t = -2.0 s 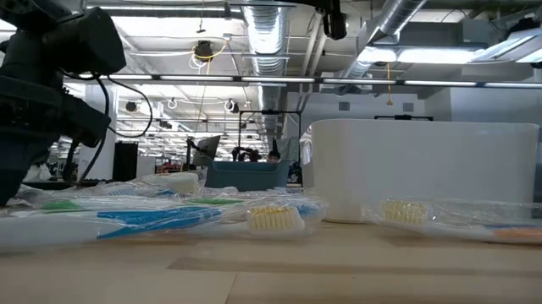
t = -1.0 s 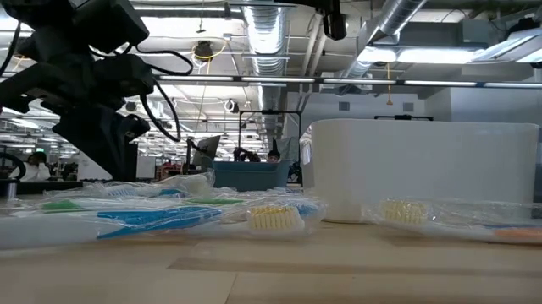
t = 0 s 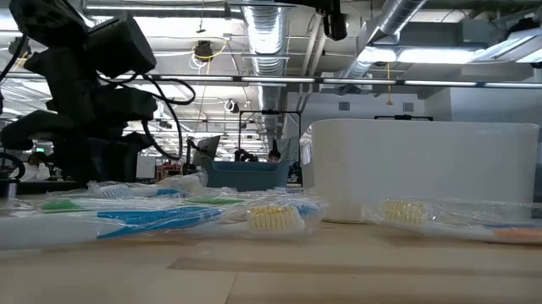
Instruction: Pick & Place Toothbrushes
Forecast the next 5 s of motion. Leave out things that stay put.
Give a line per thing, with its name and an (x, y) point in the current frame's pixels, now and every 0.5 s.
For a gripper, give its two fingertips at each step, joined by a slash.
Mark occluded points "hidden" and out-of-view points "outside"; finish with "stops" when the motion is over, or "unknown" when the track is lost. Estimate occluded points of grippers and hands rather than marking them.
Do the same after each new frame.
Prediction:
wrapped blue and white toothbrush: (91, 194) (82, 172) (81, 144) (116, 94) (151, 44) (172, 17) (180, 7) (177, 1) (184, 12) (190, 25) (194, 28)
robot's left gripper: (122, 205)/(106, 208) (109, 199)/(108, 199) (117, 141)/(117, 140) (169, 81)/(169, 79) (195, 28)/(195, 26) (203, 8)/(203, 6) outside outside outside (232, 27)/(231, 25) (221, 15)/(221, 12)
robot's right gripper: outside outside outside outside outside outside outside outside outside/(277, 2) outside/(255, 17) outside/(263, 35)

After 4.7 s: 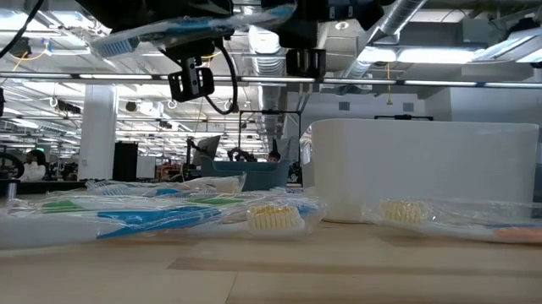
wrapped blue and white toothbrush: (193, 29) (194, 28) (195, 28) (193, 26) (191, 22) (205, 17) (301, 47) (396, 78) (400, 111) (400, 122) hidden
robot's left gripper: (229, 25)/(229, 23) (222, 16)/(222, 13) (230, 25)/(230, 22) (230, 24)/(230, 21) (233, 29)/(233, 20) outside outside outside outside outside outside
robot's right gripper: outside/(255, 25) outside/(263, 34) outside/(263, 33) (261, 9)/(263, 24) (266, 20)/(266, 24) (271, 16)/(271, 19) (376, 20)/(375, 22) (441, 58)/(439, 60) (428, 95)/(426, 96) (436, 117)/(431, 119) (435, 124)/(420, 130)

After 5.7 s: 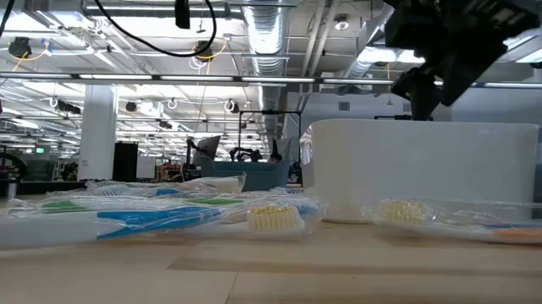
robot's left gripper: outside outside (245, 6)/outside (222, 70)/(222, 67) (196, 127)/(194, 124) (195, 158)/(195, 155) (201, 150)/(200, 148) (196, 174)/(193, 174) (206, 155)/(204, 154) stops
robot's right gripper: (438, 112)/(413, 127) (365, 20)/(355, 41) outside/(324, 9) outside (279, 6)/(282, 22) outside/(262, 2) outside outside outside outside outside

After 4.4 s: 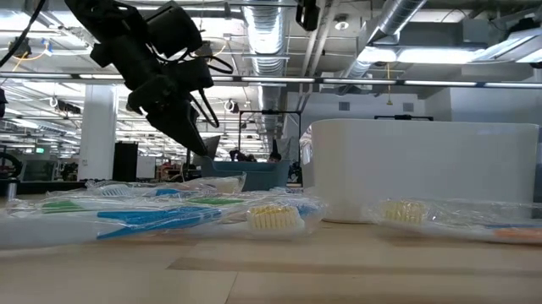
robot's left gripper: (206, 155)/(204, 154) (206, 155)/(204, 154) (205, 157)/(204, 156) (202, 178)/(200, 177) (210, 165)/(207, 164) (209, 165)/(207, 166) (189, 183)/(185, 185) (193, 182)/(187, 185) (192, 189)/(185, 193) (186, 204)/(180, 207) (178, 198)/(178, 199)
robot's right gripper: outside outside outside outside outside outside outside stops

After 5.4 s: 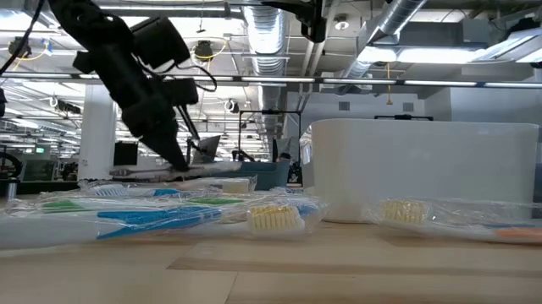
wrapped gray toothbrush: (174, 171) (224, 111) (244, 123) (246, 153) (242, 152) (240, 154) hidden hidden hidden hidden hidden
robot's left gripper: (187, 169)/(187, 169) (232, 111)/(232, 111) (251, 122)/(251, 122) (258, 154)/(259, 154) (255, 153)/(255, 153) (250, 159)/(250, 159) (250, 164)/(254, 164) (257, 149)/(262, 149) (280, 101)/(286, 98) (302, 85)/(307, 79) (252, 111)/(256, 105)
robot's right gripper: outside/(264, 0) outside/(264, 1) outside/(301, 19) outside/(332, 31) (332, 11)/(336, 39) (332, 15)/(336, 41) (331, 15)/(336, 42) (332, 15)/(337, 42) (332, 16)/(337, 42) (337, 25)/(342, 50) (338, 27)/(343, 52)

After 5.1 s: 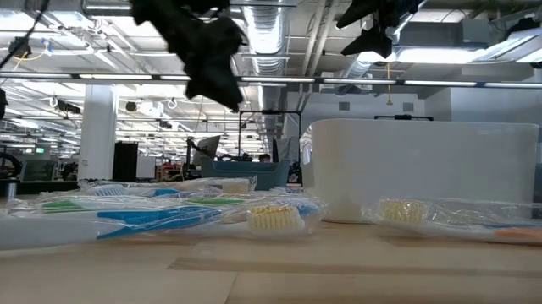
robot's left gripper: (236, 108)/(240, 102) (198, 106)/(203, 97) (204, 102)/(209, 93) (211, 95)/(215, 87) (216, 90)/(220, 82) (216, 88)/(221, 79) stops
robot's right gripper: (338, 27)/(342, 51) (335, 34)/(341, 56) (318, 76)/(332, 97) (302, 63)/(310, 88) (301, 98)/(313, 116) (294, 126)/(306, 138) (309, 142)/(311, 143) (319, 170)/(316, 166) (322, 179)/(319, 175) (319, 184)/(316, 179) (322, 183)/(321, 180)

